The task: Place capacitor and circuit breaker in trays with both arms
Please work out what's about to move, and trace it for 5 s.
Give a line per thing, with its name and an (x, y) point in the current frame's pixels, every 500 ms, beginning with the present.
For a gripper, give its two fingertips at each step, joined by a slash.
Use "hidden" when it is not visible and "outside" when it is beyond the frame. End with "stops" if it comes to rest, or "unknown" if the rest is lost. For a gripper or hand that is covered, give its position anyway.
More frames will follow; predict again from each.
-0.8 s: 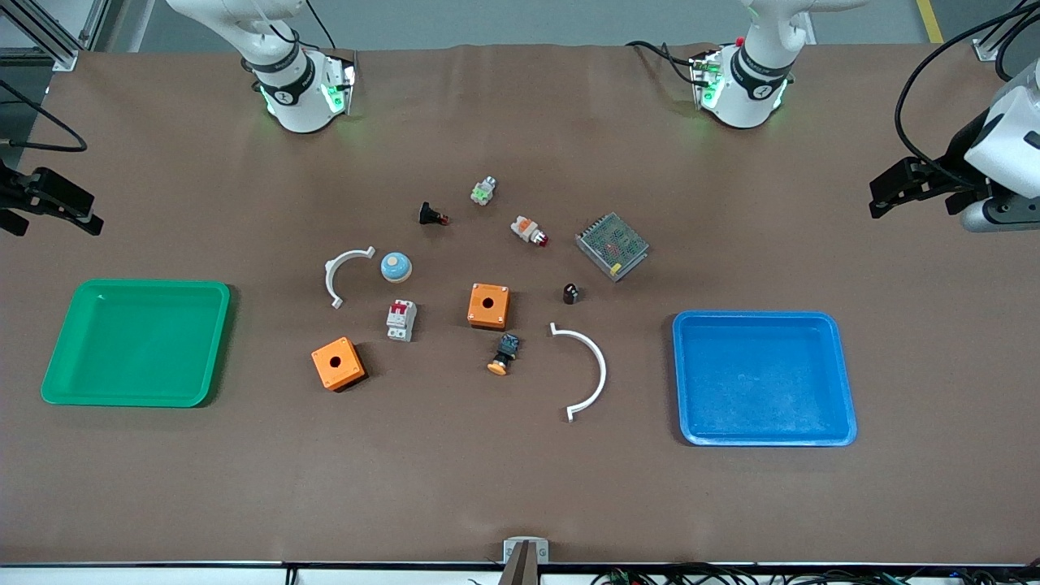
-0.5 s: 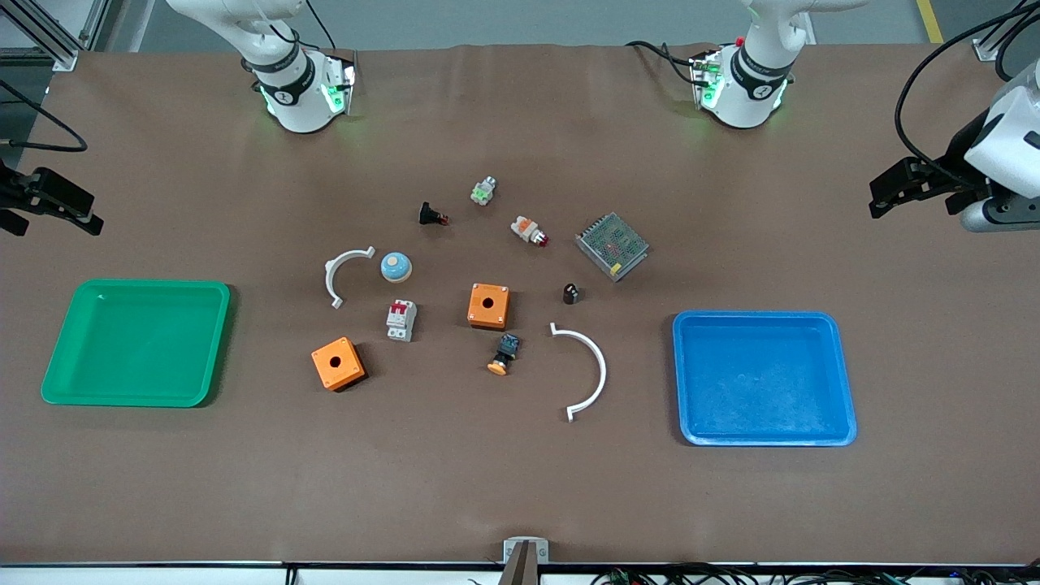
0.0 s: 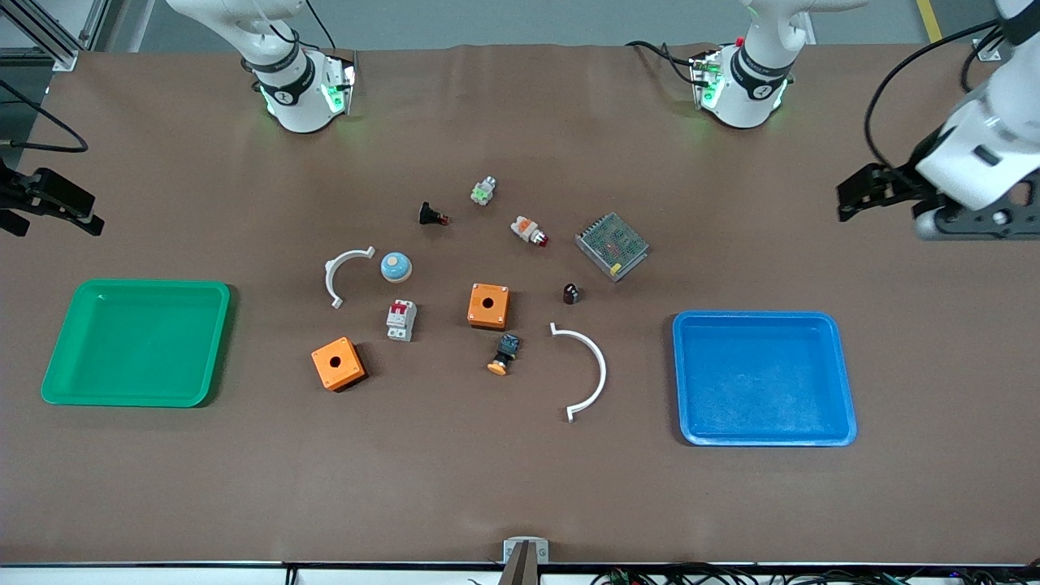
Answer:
small black capacitor: (570, 292) (570, 292) (570, 292) (570, 292) hidden hidden hidden (611, 323) (713, 351) (768, 365) (775, 375)
white and red circuit breaker: (401, 320) (401, 320) (401, 320) (401, 320) (401, 320) (401, 320) (401, 320) (401, 320) (397, 321) (347, 314) (214, 303)
robot's left gripper: (841, 216)/(909, 217) (714, 262)/(772, 263) (613, 287)/(661, 279) (559, 294)/(597, 281) (556, 299)/(585, 287) (556, 297)/(577, 289) (561, 302)/(575, 296) (618, 329)/(633, 322) (722, 357)/(737, 349) (764, 365)/(778, 358) (768, 375)/(781, 367)
robot's right gripper: (30, 230)/(99, 230) (110, 249)/(176, 241) (211, 267)/(272, 267) (313, 285)/(367, 284) (358, 306)/(405, 309) (365, 318)/(409, 322) (372, 322)/(413, 325) (381, 317)/(410, 320) (387, 318)/(405, 320) (335, 308)/(355, 311) (199, 297)/(219, 300)

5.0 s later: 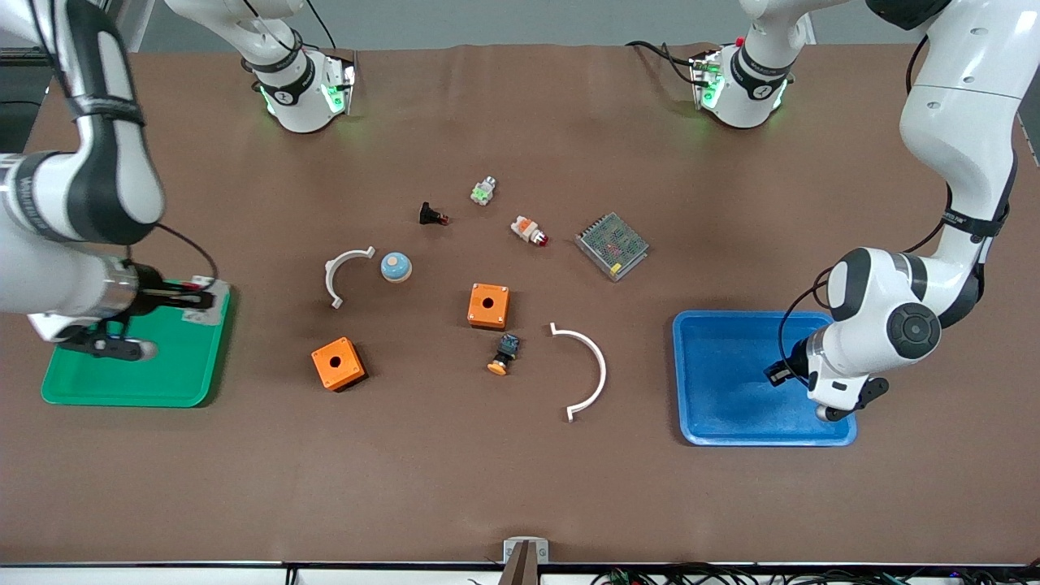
white and red circuit breaker: (203, 302) (132, 311) (114, 328) (123, 341) stops
robot's left gripper: (768, 375)/(781, 367) (768, 384)/(795, 368) (776, 393)/(813, 371) (815, 383)/(864, 368) (864, 344)/(926, 335) (889, 292)/(960, 285) (894, 232)/(966, 230) (884, 208)/(954, 206) stops
robot's right gripper: (188, 297)/(208, 300) (101, 300)/(122, 302) (94, 328)/(113, 329) (108, 340)/(126, 341) (106, 343)/(124, 345) (80, 346)/(122, 349) (68, 323)/(123, 322) (92, 274)/(154, 278) (62, 234)/(130, 239) (48, 226)/(118, 231) (43, 226)/(112, 231)

